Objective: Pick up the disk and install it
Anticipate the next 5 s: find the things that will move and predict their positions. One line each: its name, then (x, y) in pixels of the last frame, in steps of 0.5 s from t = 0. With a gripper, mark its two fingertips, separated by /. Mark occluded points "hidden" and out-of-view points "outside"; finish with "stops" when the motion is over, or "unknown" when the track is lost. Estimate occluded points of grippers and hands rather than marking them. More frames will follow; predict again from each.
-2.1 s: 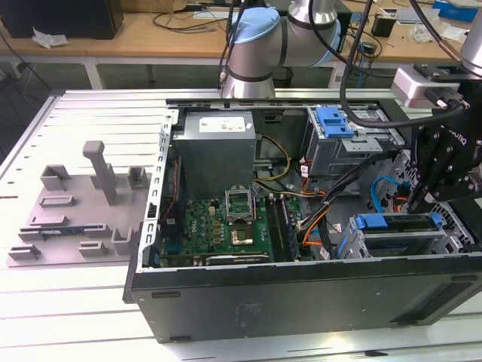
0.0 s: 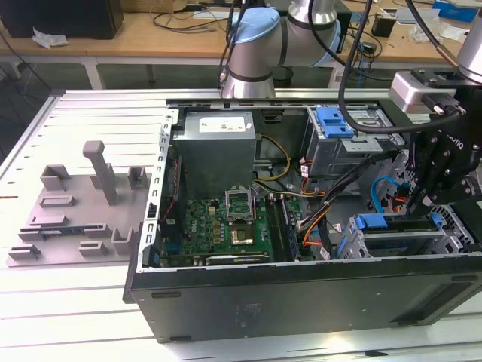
gripper: (416, 206)/(418, 210) (415, 207)/(418, 210) (415, 208)/(417, 211) (414, 209)/(417, 212) (414, 210)/(416, 214) (413, 210)/(416, 214) (413, 206)/(418, 214) (417, 201)/(423, 209) (423, 193)/(428, 202) (426, 189)/(432, 197) (427, 189)/(434, 197)

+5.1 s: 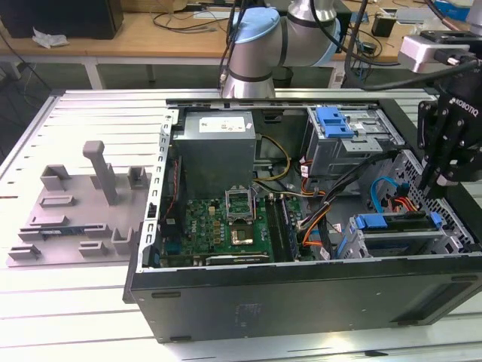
gripper: (427, 188)/(433, 195) (425, 184)/(431, 192) (425, 184)/(431, 191) (425, 184)/(431, 191) (425, 184)/(431, 191) (424, 182)/(430, 189) (419, 178)/(425, 184) (417, 179)/(423, 185) (415, 180)/(421, 187) (415, 182)/(421, 188) (414, 184)/(420, 191)

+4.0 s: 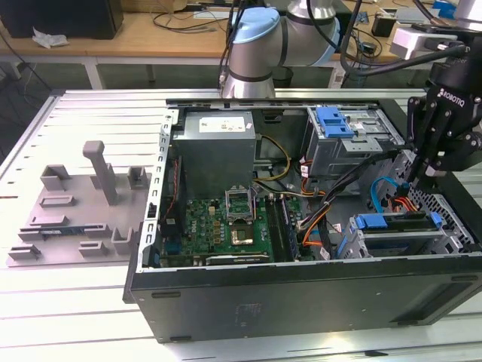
gripper: (415, 180)/(421, 187) (415, 182)/(421, 188) (414, 184)/(420, 191) (411, 186)/(417, 192) (408, 186)/(414, 193) (408, 186)/(414, 193) (406, 184)/(415, 194) (406, 183)/(415, 192) (406, 179)/(415, 189) (410, 178)/(419, 187) (420, 177)/(429, 187)

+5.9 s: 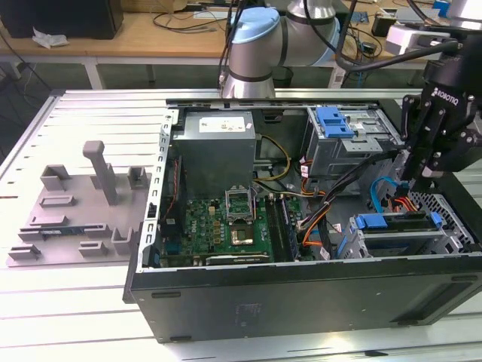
gripper: (410, 178)/(419, 188) (404, 181)/(413, 190) (400, 185)/(409, 195) (398, 184)/(406, 194) (396, 181)/(404, 192) (395, 181)/(403, 191) (398, 184)/(401, 187) stops

